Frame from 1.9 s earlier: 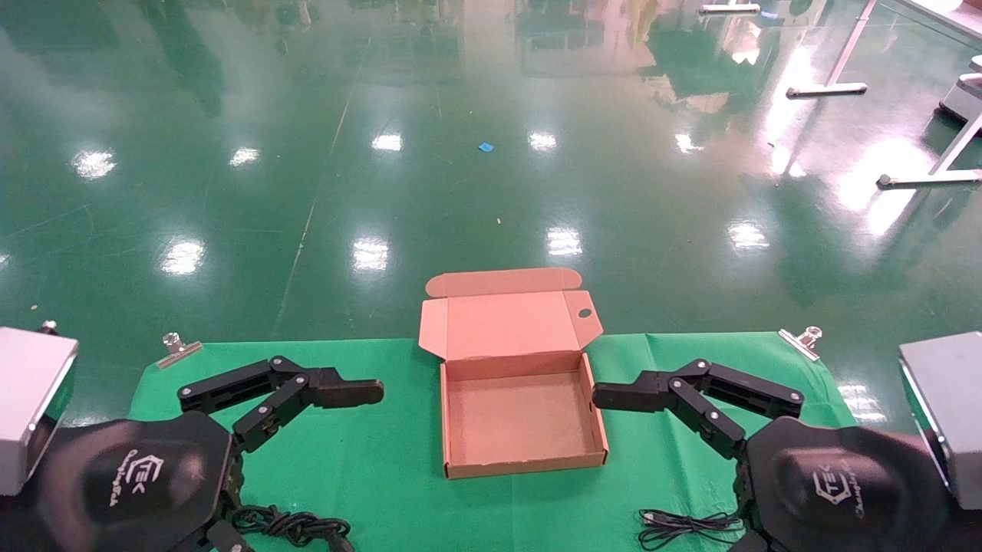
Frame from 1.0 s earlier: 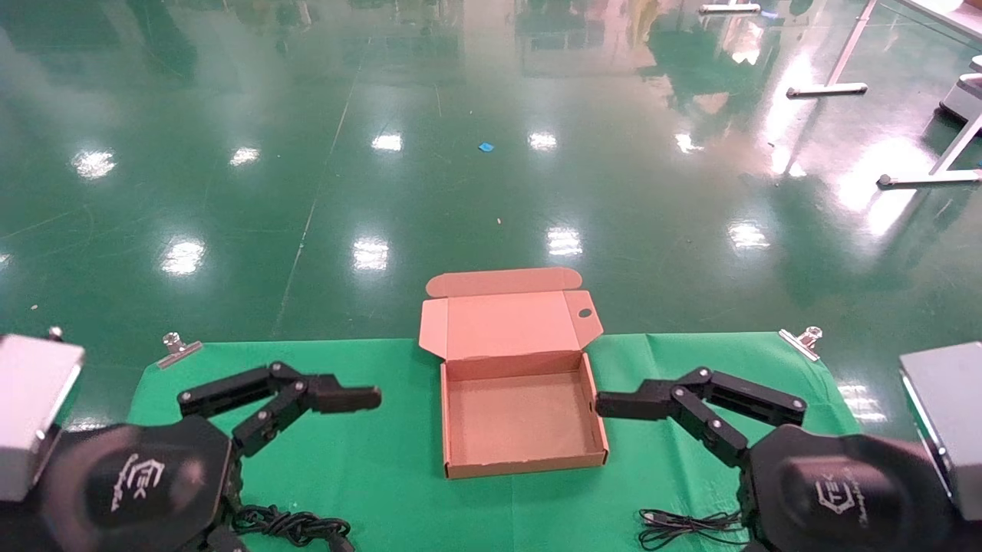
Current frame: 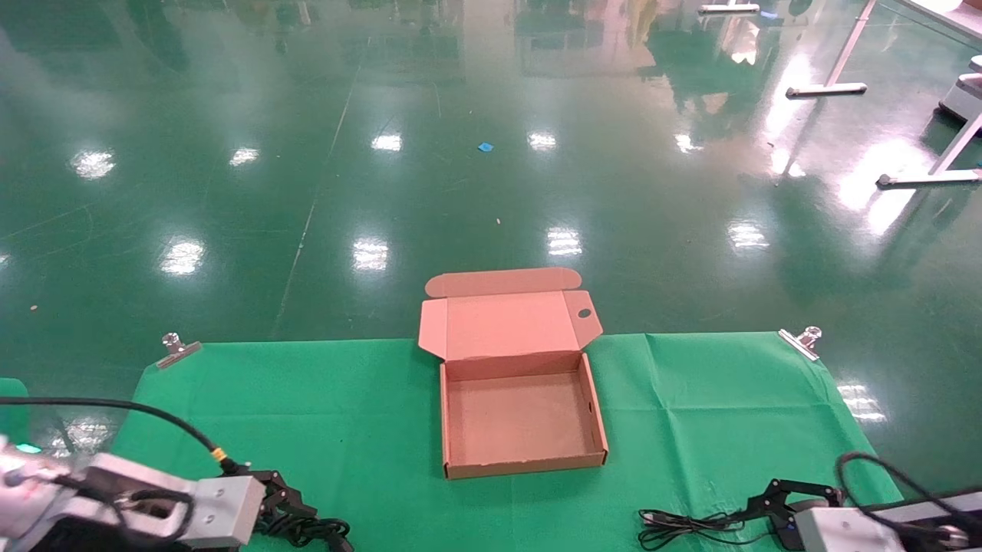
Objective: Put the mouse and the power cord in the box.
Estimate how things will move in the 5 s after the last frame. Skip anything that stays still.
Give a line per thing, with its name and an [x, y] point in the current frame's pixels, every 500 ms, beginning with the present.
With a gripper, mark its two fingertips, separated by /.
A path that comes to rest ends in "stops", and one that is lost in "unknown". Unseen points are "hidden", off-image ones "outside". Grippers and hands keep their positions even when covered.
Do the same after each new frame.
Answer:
black wired mouse: [810, 531] [810, 531] [810, 531] [810, 531] [810, 531] [810, 529] [816, 518] [655, 393] [557, 348] [529, 376] [500, 405]
bundled black power cord: [285, 527] [285, 527] [285, 527] [285, 527] [285, 527] [288, 529] [296, 518] [355, 368] [380, 301] [374, 311] [368, 322]
robot's left gripper: outside/[312, 510] [273, 542]/[291, 475] outside/[293, 490] outside/[294, 494] outside/[295, 500] [287, 541]/[295, 513] [296, 527]/[299, 514] [350, 381]/[349, 369] [387, 256]/[383, 245] [368, 291]/[365, 280] [371, 324]/[369, 312]
robot's right gripper: outside/[732, 528] [760, 547]/[733, 480] [737, 546]/[710, 482] [734, 550]/[708, 487] [729, 544]/[708, 492] [720, 531]/[710, 505] [733, 495]/[730, 488] [707, 356]/[706, 353] [558, 324]/[557, 321] [539, 387]/[539, 384] [548, 382]/[548, 379]

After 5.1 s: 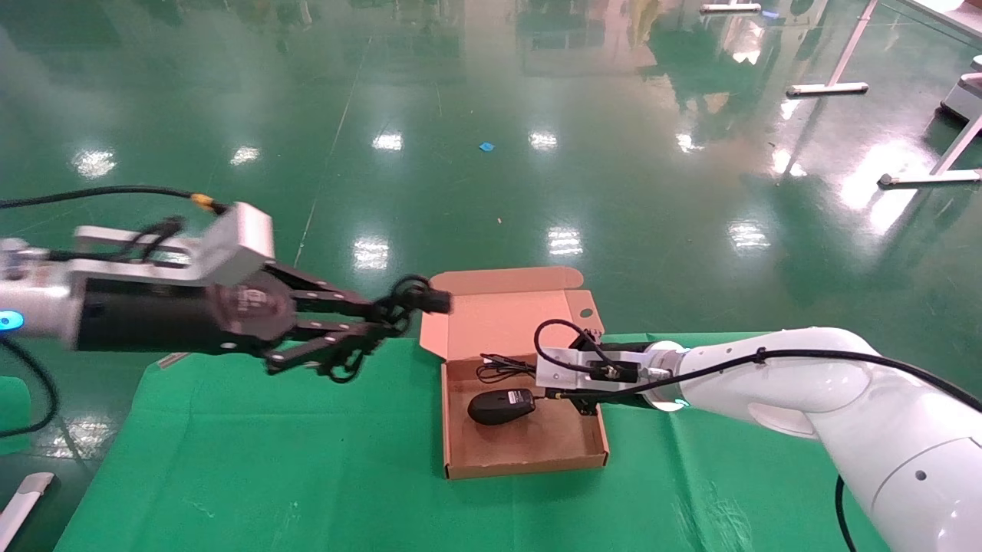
bundled black power cord: [384, 324] [473, 314] [519, 409] [530, 380] [528, 389] [528, 399] stops
robot's left gripper: [382, 326]/[380, 314] [468, 330]/[467, 319] [518, 390]/[518, 379] [523, 386]/[521, 376] [524, 396]/[521, 379] [528, 430]/[515, 392] [512, 443]/[489, 383] [461, 460]/[442, 376] [374, 535]/[375, 402] outside/[360, 413] outside/[365, 411]
robot's right gripper: [552, 381]/[552, 378] [603, 372]/[604, 359] [715, 380]/[714, 340] [785, 415]/[779, 352] [773, 415]/[769, 348] [706, 409]/[712, 340] [651, 414]/[664, 340] [617, 452]/[630, 360] outside/[605, 426] outside/[601, 448] outside/[603, 440]

